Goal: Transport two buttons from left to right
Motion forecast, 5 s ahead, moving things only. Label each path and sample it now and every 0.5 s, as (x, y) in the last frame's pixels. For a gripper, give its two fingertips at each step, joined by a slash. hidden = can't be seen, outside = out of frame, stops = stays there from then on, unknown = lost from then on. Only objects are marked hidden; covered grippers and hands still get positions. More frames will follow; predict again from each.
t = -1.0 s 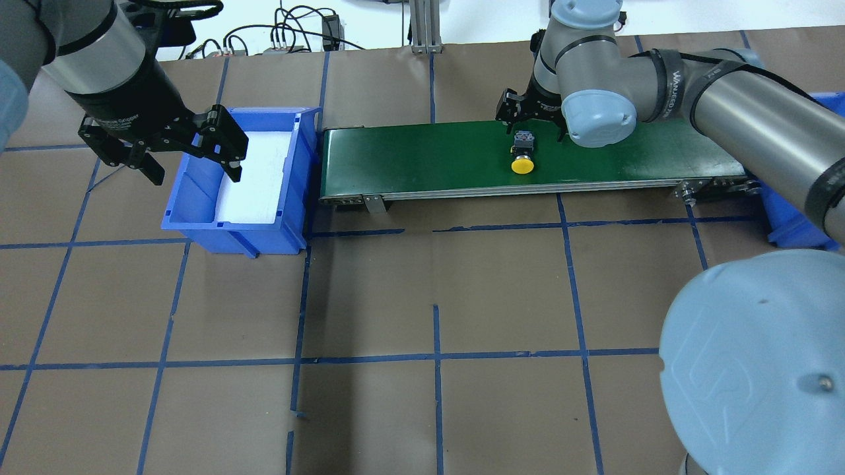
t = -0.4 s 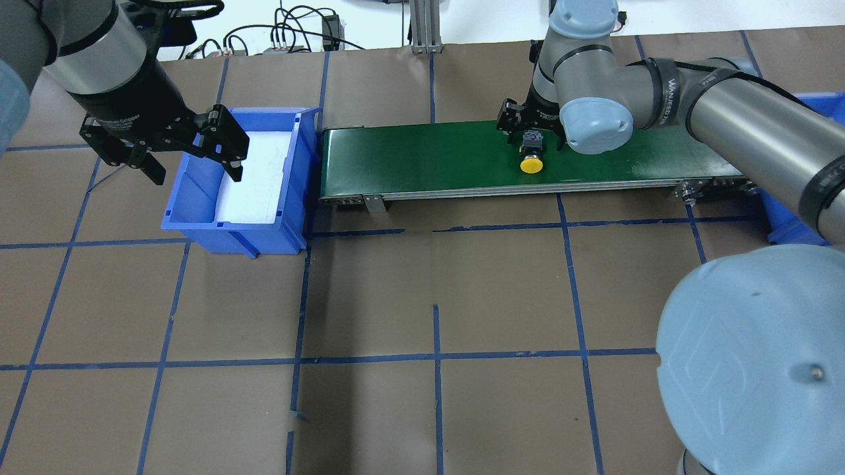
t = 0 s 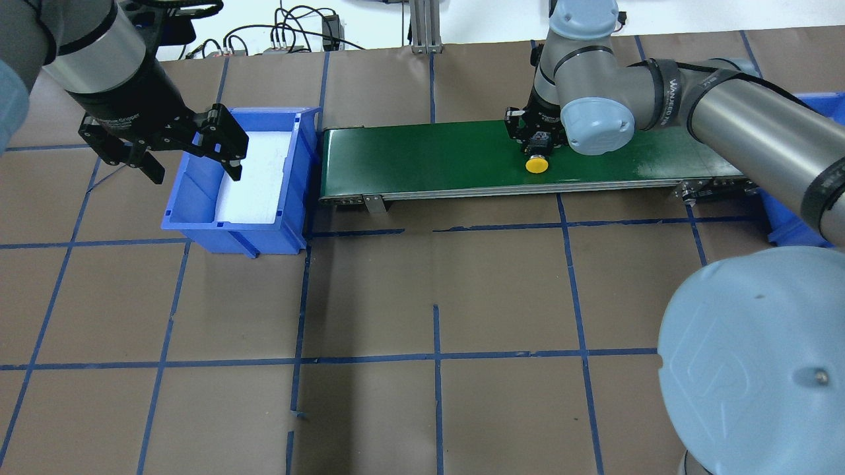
yellow-capped push button: (537, 152) (577, 127) (747, 102) hidden hidden hidden (839, 137) (833, 144) (825, 150) stops
robot's right gripper: (522, 147)/(552, 152) (557, 124)/(580, 125) (711, 97)/(738, 95) outside outside (844, 126)/outside (816, 140)/(836, 135) (810, 140)/(829, 135) (805, 145)/(825, 140) (802, 139)/(844, 129) (840, 104)/outside

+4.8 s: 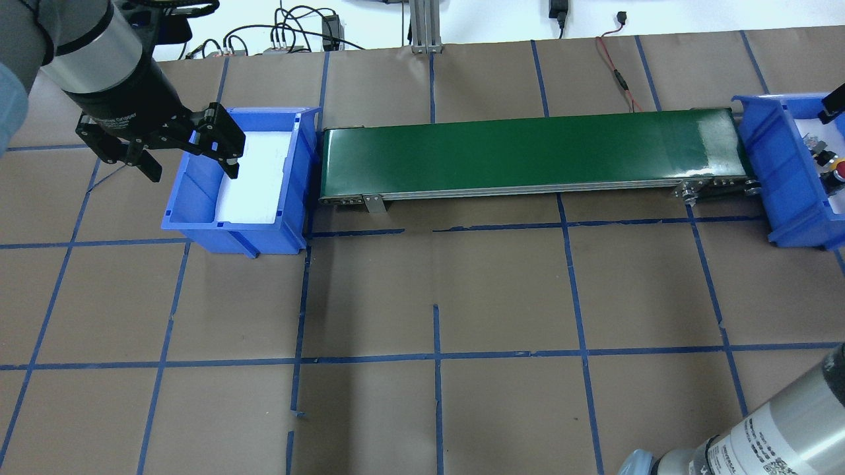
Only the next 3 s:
robot's right gripper: (824, 119)/outside outside (779, 86)/outside (704, 88)/(780, 72) (619, 97)/(695, 87) (570, 122)/(643, 114) (569, 120)/(641, 111)

